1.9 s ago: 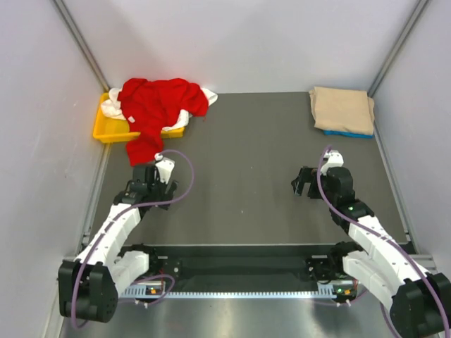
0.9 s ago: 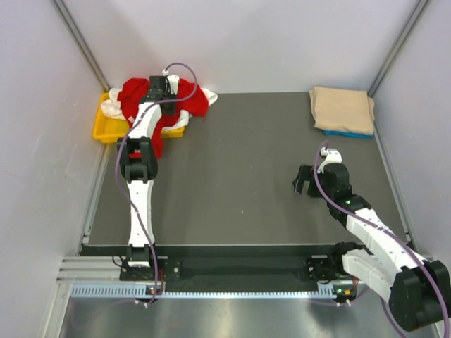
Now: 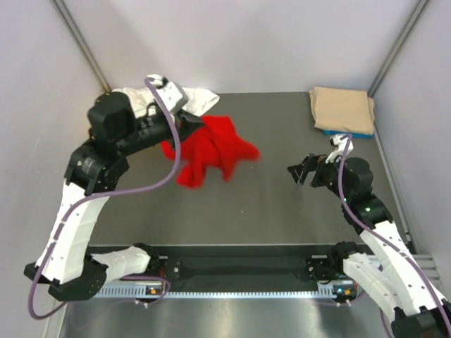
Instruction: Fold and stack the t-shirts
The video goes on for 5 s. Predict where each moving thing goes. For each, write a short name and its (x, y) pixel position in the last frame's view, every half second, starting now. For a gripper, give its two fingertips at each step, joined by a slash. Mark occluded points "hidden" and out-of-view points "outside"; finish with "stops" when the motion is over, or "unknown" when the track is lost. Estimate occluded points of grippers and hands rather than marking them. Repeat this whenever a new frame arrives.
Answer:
red t-shirt: (210, 147) (225, 185) (226, 192) (225, 192) (217, 179) (187, 191) (205, 167) (234, 136) (253, 154) (256, 159) (256, 159)
robot's left gripper: (208, 121)/(208, 121) (205, 145)/(206, 145) (172, 169)/(187, 180) (179, 201)/(188, 216) (159, 164)/(159, 164) (60, 108)/(60, 108) (138, 88)/(138, 88) (182, 141)/(182, 141) (260, 217)/(260, 241) (158, 160)/(172, 173) (156, 171)/(167, 179)
robot's right gripper: (289, 166)/(311, 164) (288, 173)/(310, 174) (237, 220)/(256, 209) (230, 229)/(232, 227) (241, 188)/(241, 188) (267, 138)/(267, 138) (288, 113)/(288, 113) (300, 54)/(300, 54) (303, 86)/(317, 91) (281, 182)/(299, 184) (266, 219)/(275, 220)

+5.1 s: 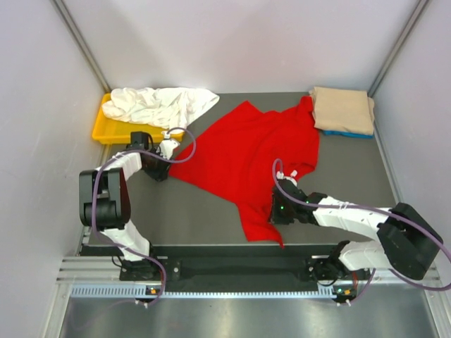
red t-shirt: (256, 159) (257, 152) (254, 131) (250, 95) (262, 124) (250, 176) (250, 170) (249, 163) (250, 162) (250, 164) (249, 174)
robot's left gripper: (163, 174)/(167, 178) (150, 169)/(150, 169) (134, 106)/(134, 106) (136, 37)/(136, 37) (159, 129)/(159, 129) (155, 216)/(155, 216) (164, 186)/(164, 186) (169, 163)/(169, 163) (163, 154)/(172, 164) (173, 176)/(178, 190) (170, 201)/(170, 201)
robot's right gripper: (269, 220)/(270, 220) (299, 189)/(299, 189) (334, 102)/(335, 102) (358, 24)/(358, 24) (337, 134)/(337, 134) (317, 208)/(317, 209) (317, 191)/(317, 191) (318, 168)/(319, 168) (322, 166)/(333, 173) (319, 198)/(325, 202) (324, 203)/(325, 204)

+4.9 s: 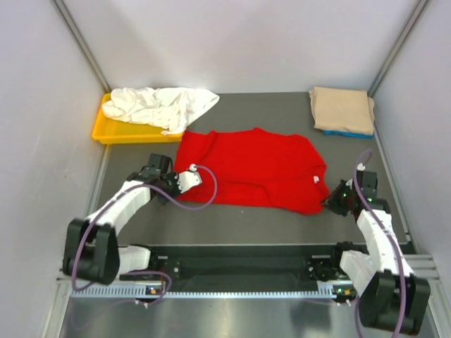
red t-shirt: (250, 170) (246, 188) (245, 189) (245, 189) (244, 189) (244, 189) (245, 189) (244, 190) (247, 192) stops
robot's left gripper: (172, 197)/(172, 197) (154, 195)/(163, 215) (163, 160)/(177, 166) (171, 153)/(183, 156) (171, 162)/(171, 162) (165, 159)/(165, 159) (166, 162)/(166, 162) (165, 160)/(165, 160) (167, 172)/(167, 172) stops
robot's right gripper: (323, 203)/(323, 203) (328, 201)/(340, 212) (293, 134)/(303, 136) (280, 145)/(287, 145) (293, 150)/(294, 151) (289, 138)/(300, 139) (280, 154)/(280, 154) (293, 144)/(293, 144) (282, 137)/(296, 140) (256, 152)/(257, 152) (267, 156)/(268, 156)

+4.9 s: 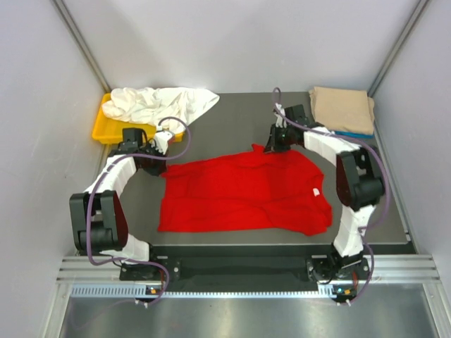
red t-shirt: (246, 194) (245, 200) (245, 204) (245, 204) (245, 204) (244, 195) (245, 198) stops
robot's left gripper: (167, 170)/(167, 170) (163, 193)/(167, 200) (164, 183)/(172, 199) (171, 192)/(172, 195) (169, 191)/(169, 191) (168, 155)/(168, 155) (166, 169)/(166, 169) (164, 174)/(168, 182) (212, 157)/(217, 175) (268, 188)/(266, 203) (287, 197)/(283, 211)
robot's right gripper: (264, 152)/(265, 152) (269, 208)/(277, 208) (290, 179)/(303, 181) (283, 186)/(294, 188) (286, 184)/(287, 184) (299, 135)/(300, 135) (306, 168)/(307, 168) (305, 192)/(305, 192) (297, 176)/(298, 177) (306, 168)/(310, 169) (300, 177)/(304, 179)

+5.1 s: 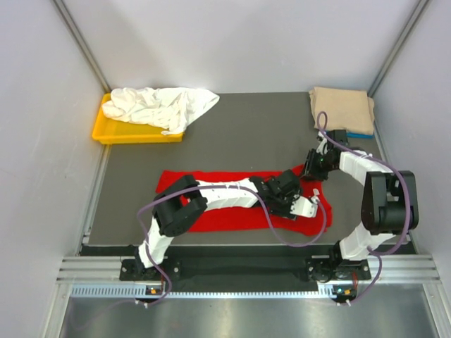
red t-shirt: (245, 201) (245, 201) (245, 201) (245, 201) (245, 201) (245, 201) (245, 201) (245, 199) (234, 179) stops
robot's left gripper: (286, 197)/(283, 211) (285, 190)/(281, 206) (282, 194)/(282, 196) (282, 196)/(282, 196) (275, 211)/(275, 211) (274, 216)/(267, 226) (228, 159)/(232, 177) (167, 164)/(182, 177) (167, 180)/(167, 180) (157, 195)/(167, 204) (159, 197)/(168, 206)
robot's right gripper: (299, 178)/(304, 180) (303, 180)/(304, 180) (304, 179)/(305, 179) (308, 177)/(308, 177) (312, 208)/(312, 208) (311, 218)/(316, 221) (310, 168)/(323, 174) (311, 168)/(312, 169) (290, 130)/(290, 130) (285, 117)/(296, 122) (299, 145)/(303, 147)

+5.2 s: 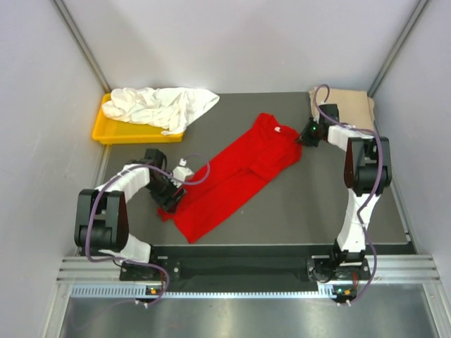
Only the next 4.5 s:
red t-shirt: (231, 176) (249, 163) (249, 161) (249, 162) (250, 164) (253, 165) (253, 164) (254, 156) (255, 141) (255, 139)
robot's left gripper: (167, 203)/(175, 213) (208, 215)/(210, 235) (194, 189)/(202, 211) (194, 187)/(203, 207) (207, 197)/(210, 211) (220, 212)/(211, 232) (224, 225)/(222, 228) (228, 170)/(228, 170) (232, 146)/(232, 146) (221, 125)/(231, 137)
robot's right gripper: (295, 142)/(295, 142) (270, 99)/(277, 105) (292, 109)/(310, 118) (259, 210)/(270, 214) (270, 222)/(270, 222) (278, 220)/(282, 222) (272, 228)/(275, 229) (269, 190)/(270, 190) (275, 152)/(275, 152) (282, 129)/(292, 134)

